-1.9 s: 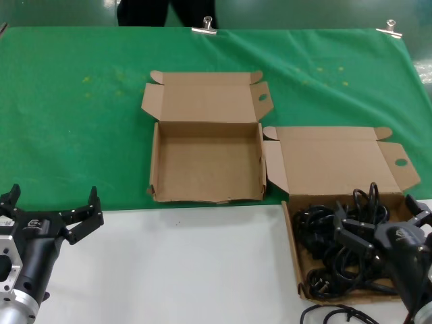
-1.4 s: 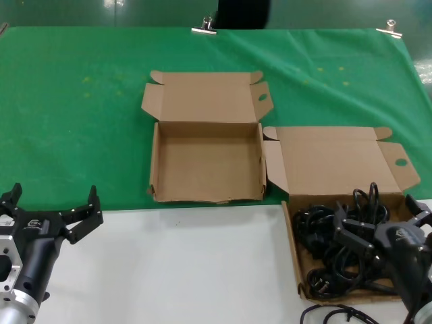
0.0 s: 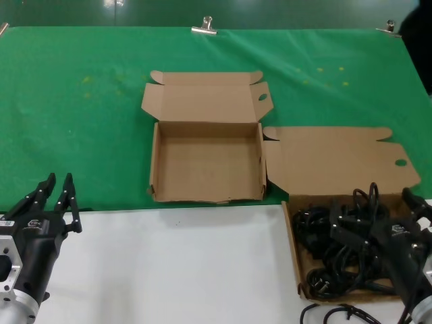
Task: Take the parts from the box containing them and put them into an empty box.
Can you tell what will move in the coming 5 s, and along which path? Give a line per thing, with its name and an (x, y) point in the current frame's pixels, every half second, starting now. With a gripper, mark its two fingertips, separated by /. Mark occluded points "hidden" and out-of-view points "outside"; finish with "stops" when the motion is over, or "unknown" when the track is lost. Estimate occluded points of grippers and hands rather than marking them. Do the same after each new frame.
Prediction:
bundled black power cord: (354, 238) (354, 238) (354, 238) (354, 238) (354, 238) (354, 238) (354, 238) (354, 238) (354, 238) (357, 223) (375, 195)
right gripper: (334, 199)/(405, 190) (354, 197)/(419, 174) (361, 224)/(399, 161) (369, 247)/(374, 170) (371, 249)/(358, 179) (368, 250)/(352, 193) (365, 252)/(350, 207) (362, 245)/(354, 221) (360, 239)/(358, 230) (365, 221)/(363, 215) (381, 201)/(379, 195)

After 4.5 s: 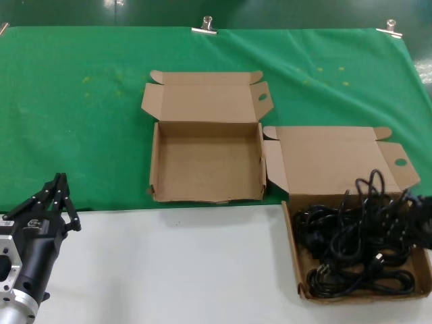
bundled black power cord: (357, 223) (375, 195) (333, 177) (273, 157) (224, 146) (206, 149) (210, 161) (213, 164) stops
right gripper: (365, 221)/(363, 215) (381, 201)/(379, 195) (340, 182)/(338, 176) (283, 161)/(282, 154) (232, 151)/(232, 145) (210, 155)/(210, 150) (210, 166)/(211, 152) (210, 171)/(212, 138) (218, 169)/(220, 116) (241, 168)/(245, 107) (249, 171)/(256, 107)

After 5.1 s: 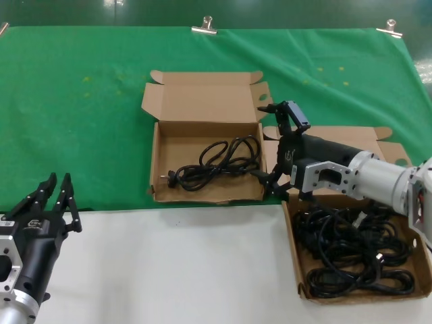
left gripper: (53, 173)/(67, 173) (41, 174)/(79, 176) (24, 180)/(90, 181) (17, 184)/(93, 186) stops
right gripper: (249, 172)/(257, 108) (255, 182)/(279, 120) (264, 188)/(308, 136) (287, 195)/(343, 156) (314, 202)/(381, 180) (329, 205)/(399, 192) stops

